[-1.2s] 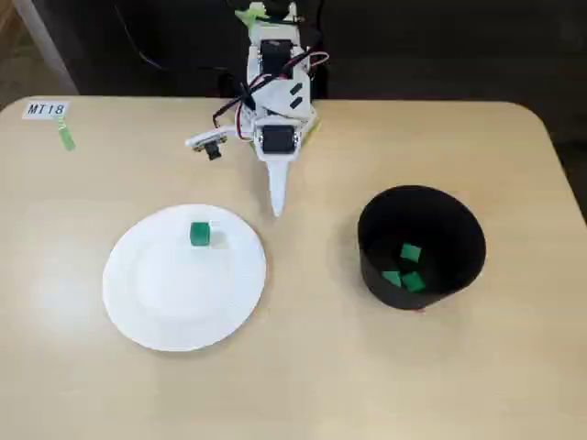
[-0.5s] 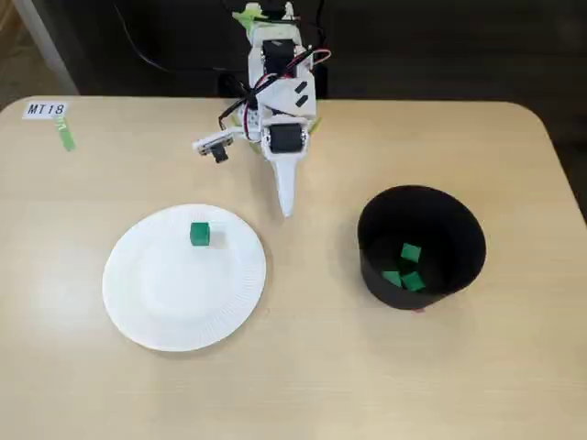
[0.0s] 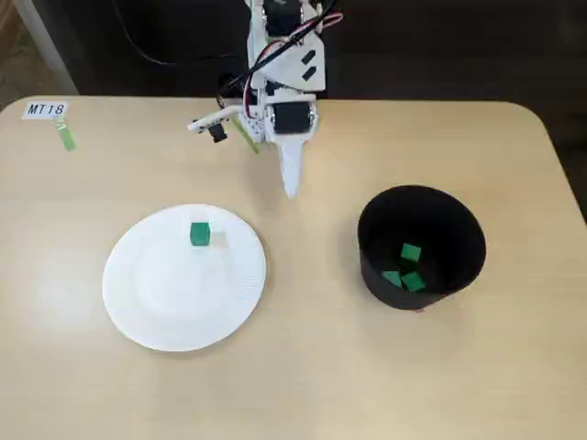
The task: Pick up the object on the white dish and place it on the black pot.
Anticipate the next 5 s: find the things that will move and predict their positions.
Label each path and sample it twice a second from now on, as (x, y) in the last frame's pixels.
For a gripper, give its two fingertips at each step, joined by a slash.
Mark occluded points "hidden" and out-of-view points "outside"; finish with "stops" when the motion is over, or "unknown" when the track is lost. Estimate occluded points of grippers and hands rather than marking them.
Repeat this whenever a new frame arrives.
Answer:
green cube: (200, 234) (200, 234) (200, 234) (200, 234) (200, 234) (200, 234) (199, 235) (200, 241) (201, 247) (365, 233) (420, 216)
gripper: (292, 194)/(292, 194) (240, 190)/(240, 190) (219, 185)/(219, 185) (205, 212)/(205, 212) (209, 219)/(181, 223) (212, 221)/(184, 226) (208, 234)/(191, 236) (206, 237)/(193, 239) (211, 249)/(198, 255) (363, 234)/(369, 239) (421, 207)/(432, 210)

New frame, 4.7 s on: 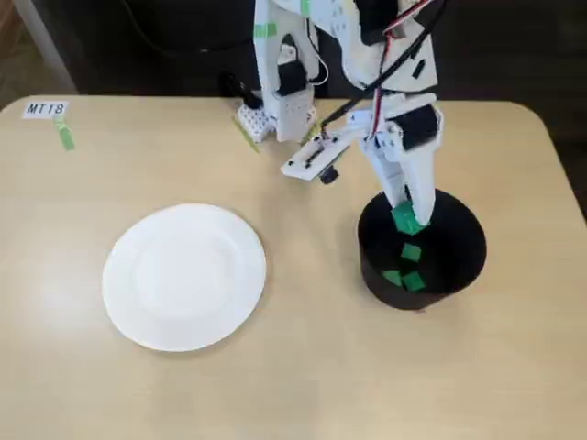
green cube: (410, 217) (427, 214) (416, 237) (422, 255) (419, 257) stops
gripper: (406, 218)/(417, 221) (425, 214)/(437, 217) (414, 235)/(426, 240) (420, 254)/(433, 258) (411, 257)/(428, 264) (409, 251)/(442, 263) (410, 173)/(411, 173) (287, 122)/(287, 122) (285, 193)/(285, 193) (284, 205)/(284, 205) (284, 206)/(284, 206)

